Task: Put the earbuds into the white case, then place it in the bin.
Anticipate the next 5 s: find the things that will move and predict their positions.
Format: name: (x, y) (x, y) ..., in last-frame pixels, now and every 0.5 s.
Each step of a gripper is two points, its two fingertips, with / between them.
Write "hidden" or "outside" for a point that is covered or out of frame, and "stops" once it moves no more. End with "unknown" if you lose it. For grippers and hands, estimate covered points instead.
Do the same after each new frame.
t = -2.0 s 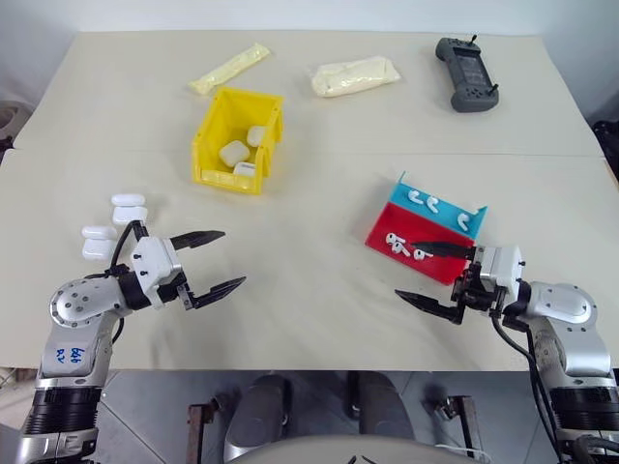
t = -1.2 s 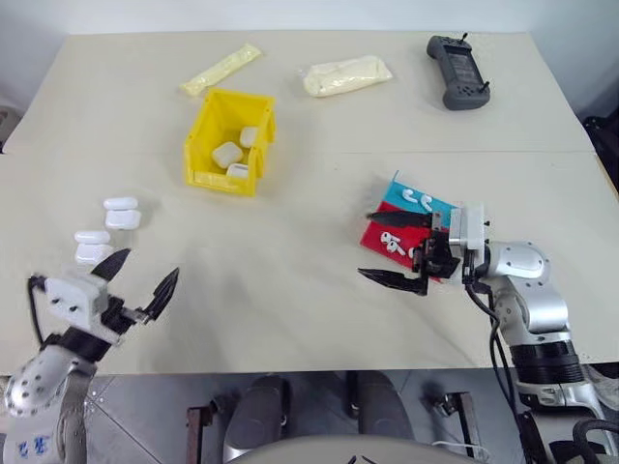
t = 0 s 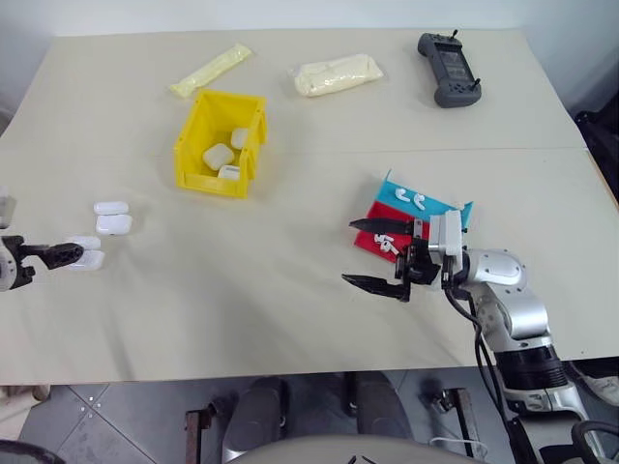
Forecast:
white earbud charging case: (85, 253) (79, 255) (83, 252) (121, 234) (196, 224) (268, 247) (340, 269) (356, 269) stops
white earbud: hidden (407, 251) (410, 251) (413, 252) (419, 254) (424, 255) (428, 257) (428, 256) stops
white earbud: (419, 201) (416, 200) (419, 201) (422, 202) (429, 204) (434, 205) (439, 207) (439, 206) stops
left gripper: (77, 255)/(84, 249) (99, 261)/(109, 258) (98, 258)/(107, 259) (116, 240)/(150, 245) (184, 218)/(220, 240) (260, 233)/(286, 269) (337, 247)/(352, 297) (354, 246)/(368, 295) stops
right gripper: (349, 223)/(341, 276) (352, 223)/(339, 276) (353, 222)/(339, 274) (365, 219)/(353, 271) (390, 225)/(377, 275) (418, 234)/(403, 283) (446, 244)/(428, 291) (439, 243)/(426, 280) (431, 243)/(425, 266) (425, 246)/(422, 258) (424, 248)/(422, 256)

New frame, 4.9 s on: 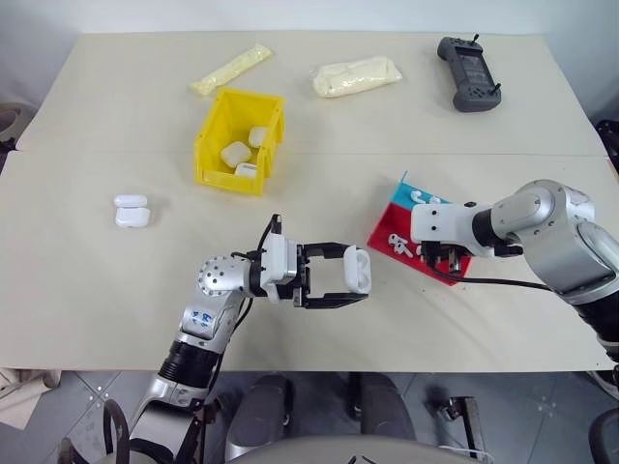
white earbud charging case: (357, 270) (358, 270) (352, 269) (344, 268) (343, 262) (348, 260) (349, 260) (351, 257) (354, 258) (361, 258) (370, 256)
white earbud: (425, 253) (425, 252) (429, 234) (421, 222) (370, 237) (361, 238) (358, 245) (359, 246) (361, 249) (367, 249) (376, 248)
left gripper: (356, 247)/(368, 296) (357, 247)/(369, 296) (351, 246)/(363, 296) (343, 244)/(354, 296) (341, 240)/(352, 291) (346, 237)/(357, 289) (348, 238)/(359, 289) (351, 236)/(362, 286) (352, 236)/(363, 287) (358, 238)/(369, 284) (368, 237)/(378, 282)
right gripper: (424, 248)/(422, 256) (424, 248)/(422, 255) (427, 227)/(422, 238) (419, 214)/(412, 227) (370, 227)/(360, 242) (361, 229)/(352, 242) (357, 235)/(349, 251) (364, 224)/(351, 259) (466, 238)/(433, 282) (530, 258)/(488, 296) (493, 199)/(461, 238)

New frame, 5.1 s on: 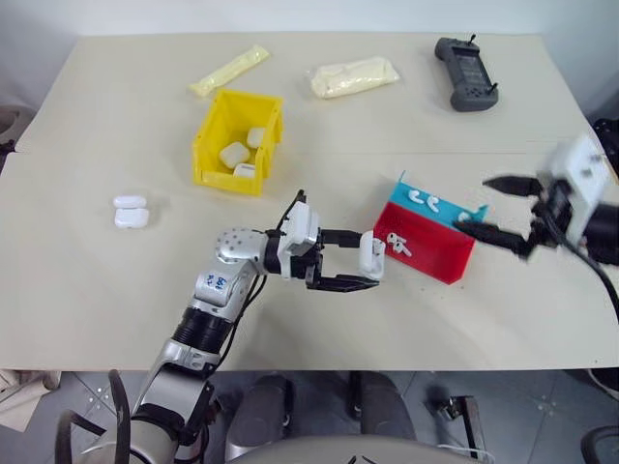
white earbud: (433, 204) (434, 203) (433, 203) hidden hidden (438, 204) (436, 204) (435, 203) (431, 203) (419, 210) (406, 218)
right gripper: (482, 183)/(452, 223) (451, 180)/(422, 206) (442, 189)/(417, 211) (435, 197)/(427, 206) (437, 196)/(428, 208) (442, 185)/(429, 214) (439, 186)/(430, 213) (435, 192)/(430, 208) (430, 197)/(426, 207) (418, 204)/(413, 216) (407, 212)/(400, 225)

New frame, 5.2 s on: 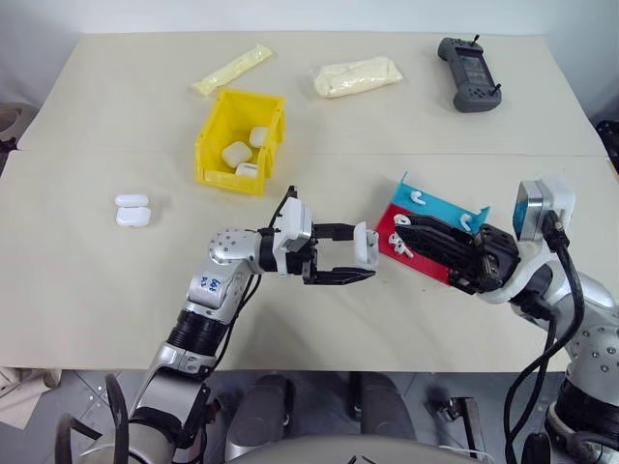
white earbud charging case: (366, 246) (367, 245) (367, 242) (365, 239) (365, 235) (362, 231) (357, 234) (352, 241) (346, 247) (304, 232) (238, 173)
white earbud: (372, 238) (373, 235) (373, 232) (373, 229) (373, 226) (369, 223) (366, 223) hidden hidden hidden hidden
white earbud: (401, 221) (379, 238) (374, 240) (373, 239) (374, 239) (370, 240) (367, 241) hidden hidden hidden hidden
left gripper: (364, 229)/(376, 273) (365, 228)/(378, 271) (365, 226)/(378, 268) (363, 224)/(377, 265) (362, 222)/(377, 263) (359, 218)/(373, 260) (354, 219)/(368, 261) (351, 224)/(360, 264) (347, 229)/(353, 268) (300, 218)/(315, 251) (224, 168)/(256, 183)
right gripper: (402, 215)/(395, 228) (381, 232)/(373, 244) (376, 235)/(368, 245) (375, 234)/(367, 244) (378, 234)/(368, 248) (402, 234)/(387, 255) (427, 240)/(409, 259) (407, 246)/(396, 260) (387, 253)/(382, 260) (403, 232)/(387, 257) (428, 213)/(394, 260)

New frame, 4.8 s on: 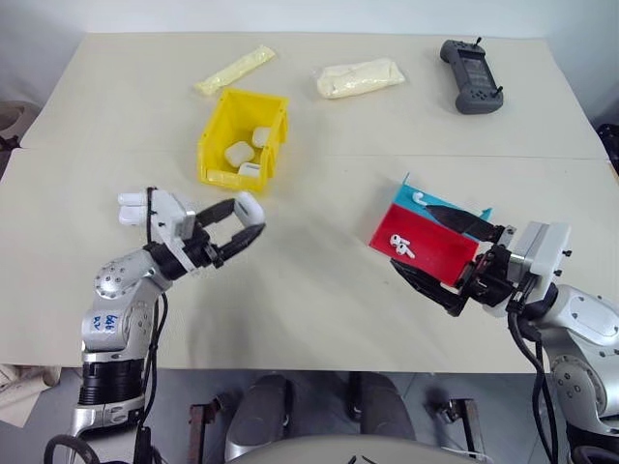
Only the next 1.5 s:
white earbud charging case: (249, 210) (234, 147) (240, 138) (246, 140)
left gripper: (238, 201)/(266, 223) (219, 138)/(254, 151) (217, 139)/(250, 163) (209, 172)/(237, 208)
right gripper: (424, 206)/(390, 259) (426, 217)/(392, 260) (417, 221)/(385, 264) (412, 224)/(383, 268)

